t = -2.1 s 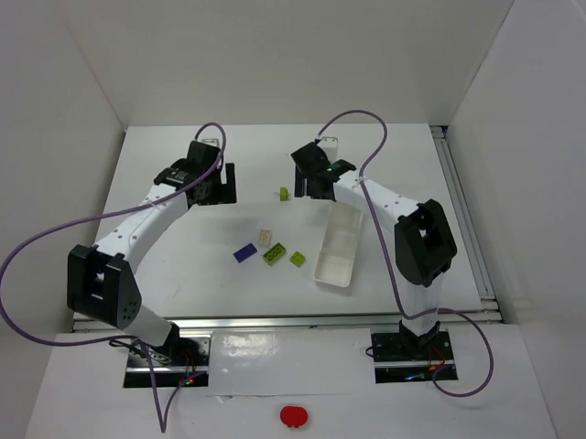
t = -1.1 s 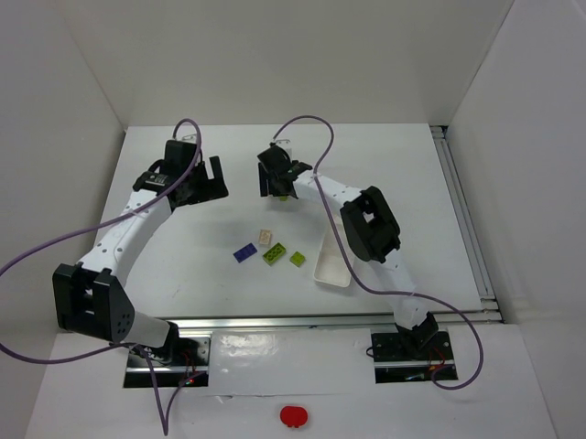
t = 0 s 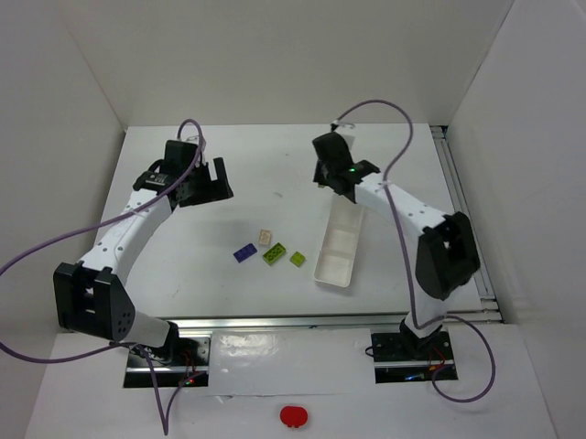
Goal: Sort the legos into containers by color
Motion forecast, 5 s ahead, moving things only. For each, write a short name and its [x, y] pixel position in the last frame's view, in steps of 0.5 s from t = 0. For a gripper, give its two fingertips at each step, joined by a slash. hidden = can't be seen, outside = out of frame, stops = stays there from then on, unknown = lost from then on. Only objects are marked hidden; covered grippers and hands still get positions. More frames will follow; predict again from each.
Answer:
small lime green brick: hidden [343, 198] hidden [349, 216] stops
square lime green brick: [298, 259] [298, 259] [298, 259] [298, 259] [298, 259] hidden hidden [340, 214] stops
robot's right gripper: [320, 174]/[327, 175] [341, 192]/[353, 195] [305, 199]/[323, 200] [270, 249]/[294, 238] [290, 263]/[309, 251] [297, 248]/[307, 243] [342, 203]/[353, 205] [327, 200]/[345, 201] [265, 246]/[293, 239] [264, 250]/[292, 245] [273, 252]/[292, 248]

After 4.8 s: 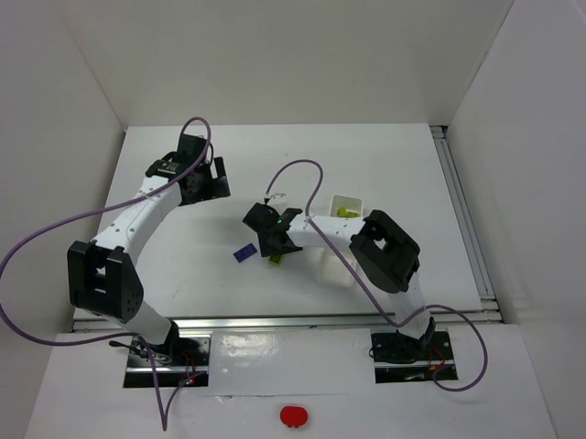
long lime green brick: [277, 253] [285, 252] hidden [350, 201] [352, 215] [352, 215] [352, 215] [352, 215] hidden hidden [352, 215]
robot's left gripper: [194, 201]/[224, 194] [195, 201]/[225, 195] [207, 209]/[235, 204] [208, 211]/[237, 206] [205, 205]/[234, 199] [180, 199]/[209, 187] [178, 200]/[206, 187] [180, 201]/[208, 188] [184, 201]/[211, 188] [183, 200]/[211, 188] [175, 197]/[203, 184]
robot's right gripper: [271, 251]/[292, 247] [280, 248]/[290, 246] [332, 187]/[342, 188] [347, 195]/[358, 197] [326, 197]/[343, 198] [263, 233]/[291, 226] [254, 237]/[272, 234] [288, 218]/[300, 218] [332, 219]/[343, 222] [316, 218]/[336, 221] [248, 259]/[272, 243]

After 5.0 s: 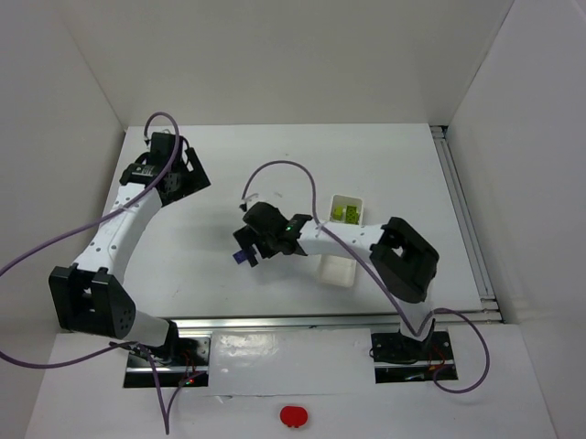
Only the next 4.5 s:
dark blue brick: [244, 253] [244, 253] [265, 231] [266, 231] hidden hidden hidden [335, 273] stops
robot's left gripper: [175, 197]/[204, 184] [175, 198]/[203, 185] [175, 198]/[204, 185] [176, 198]/[204, 185] [177, 200]/[206, 187] [183, 199]/[211, 187] [187, 195]/[215, 184] [190, 196]/[218, 185] [198, 196]/[227, 187] [199, 193]/[227, 184]
robot's right gripper: [251, 257]/[275, 241] [238, 260]/[258, 240] [254, 233]/[276, 219] [253, 235]/[273, 223] [261, 236]/[269, 231] [302, 222]/[312, 221] [336, 249]/[346, 250] [331, 261]/[359, 263] [387, 221]/[413, 241] [428, 225]/[446, 249]

